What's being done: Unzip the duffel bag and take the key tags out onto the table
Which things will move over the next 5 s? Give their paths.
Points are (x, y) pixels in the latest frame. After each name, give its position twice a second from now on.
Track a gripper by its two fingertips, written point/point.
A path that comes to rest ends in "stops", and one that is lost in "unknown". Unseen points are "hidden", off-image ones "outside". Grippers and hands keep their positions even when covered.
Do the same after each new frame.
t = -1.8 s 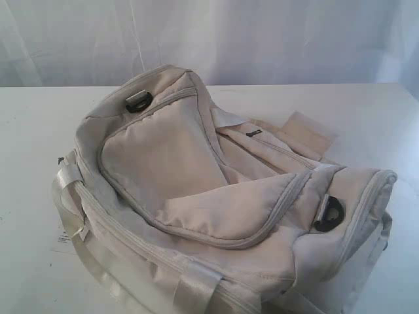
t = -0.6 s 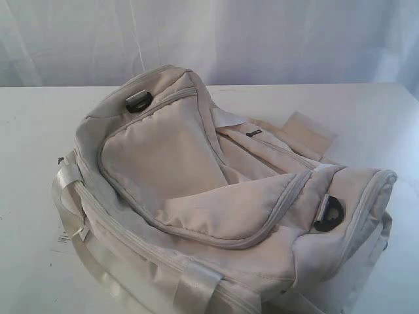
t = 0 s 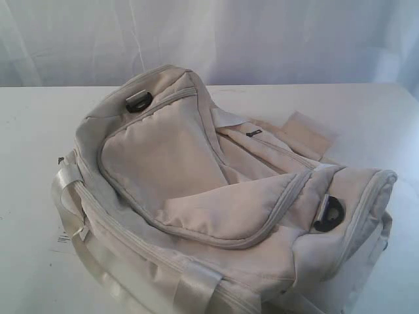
robot's left gripper: outside outside outside outside (52, 131)/(54, 132) (61, 127)/(64, 128) (61, 127)/(64, 128) (61, 127)/(64, 128) (61, 127)/(64, 127) (61, 127)/(64, 127) (48, 103)/(50, 103)
robot's right gripper: outside outside outside outside outside outside outside outside (385, 218)/(390, 220) (354, 216)/(398, 230) (380, 232)/(381, 232)

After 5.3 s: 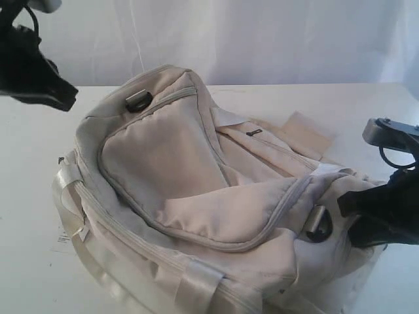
beige duffel bag: (212, 203) (197, 204) (182, 204) (171, 205) (165, 209) (164, 209) (165, 210) (165, 210) (165, 208) (165, 204) (162, 191)
robot's left gripper: (19, 43)/(22, 43) (55, 37)/(88, 44) (70, 61)/(75, 61) outside outside/(6, 83) outside/(14, 78) (10, 101)/(42, 95) (15, 102)/(42, 97) (23, 106)/(28, 105) outside outside
robot's right gripper: (382, 234)/(382, 234) (380, 235)/(380, 235) (379, 228)/(379, 228) (389, 137)/(389, 137) (374, 146)/(380, 148) (347, 146)/(388, 158) (340, 153)/(380, 167) (334, 160)/(372, 176) (339, 158)/(343, 159) (342, 118)/(346, 119) (337, 104)/(340, 105)

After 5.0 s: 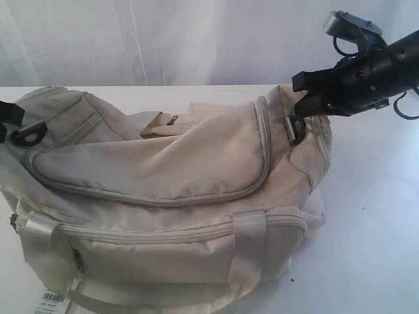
beige duffel bag: (162, 191) (162, 199) stops
robot's left gripper: outside outside outside outside/(24, 65) (7, 76)/(36, 70) stops
robot's right gripper: (337, 104)/(340, 105) (334, 126)/(360, 130) (337, 51)/(365, 56) (286, 144)/(310, 144) (298, 116)/(323, 115) (281, 114)/(315, 114) (279, 125)/(312, 126) (268, 129)/(296, 133) (272, 92)/(272, 92) (283, 47)/(283, 47) (283, 50)/(286, 50)

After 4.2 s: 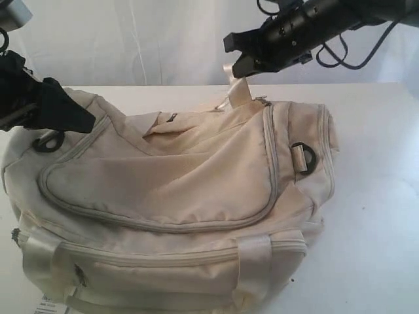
robot's left gripper: (10, 76)/(39, 70) (10, 75)/(39, 69) (10, 74)/(39, 69) (90, 54)/(112, 43) (206, 71)/(222, 57) (226, 38)/(228, 37) (226, 23)/(228, 22) stops
robot's right gripper: (276, 64)/(276, 64) (282, 49)/(283, 49) (276, 50)/(293, 51) (327, 75)/(354, 70) (345, 56)/(375, 53) (341, 55)/(371, 52) (333, 66)/(351, 65) (337, 75)/(352, 65) (320, 88)/(324, 72) (313, 84)/(317, 73) (314, 83)/(314, 83)

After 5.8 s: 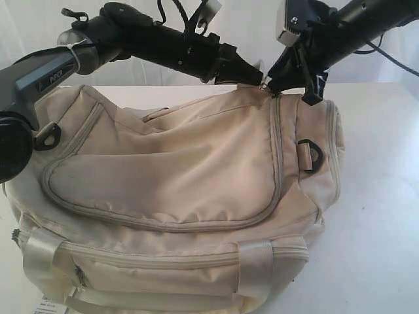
robot's left gripper: (226, 23)/(228, 22) (226, 23)/(228, 22) (226, 23)/(227, 22) (225, 21)/(227, 20) (225, 20)/(226, 18) (224, 19)/(226, 18) (223, 18)/(225, 16) (215, 8)/(216, 7) (215, 10)/(216, 8) (199, 11)/outside outside
robot's right gripper: (308, 84)/(310, 72) (309, 88)/(311, 71) (314, 75)/(314, 74) (325, 69)/(325, 68) (315, 102)/(315, 101) (318, 123)/(318, 122) (309, 174)/(309, 173) (253, 217)/(253, 217) (204, 218)/(204, 217) (200, 217)/(200, 216) (200, 217)/(200, 216)

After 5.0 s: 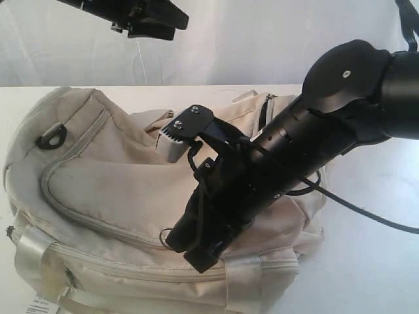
robot's left gripper: outside (66, 66)/(86, 63) (92, 173)/(98, 199) (131, 158)/(143, 195) (113, 139)/(129, 178) (102, 126)/(121, 166) (104, 129)/(122, 170) (110, 141)/(124, 184) (140, 152)/(158, 189) (146, 147)/(166, 179) (157, 139)/(176, 166)
robot's right gripper: (200, 217)/(200, 216) (199, 217)/(200, 216) (190, 228)/(205, 216) (257, 129)/(291, 109) (273, 153)/(313, 135) (254, 174)/(294, 167) (267, 173)/(269, 172) (257, 112)/(258, 112) (256, 110)/(257, 110) stops

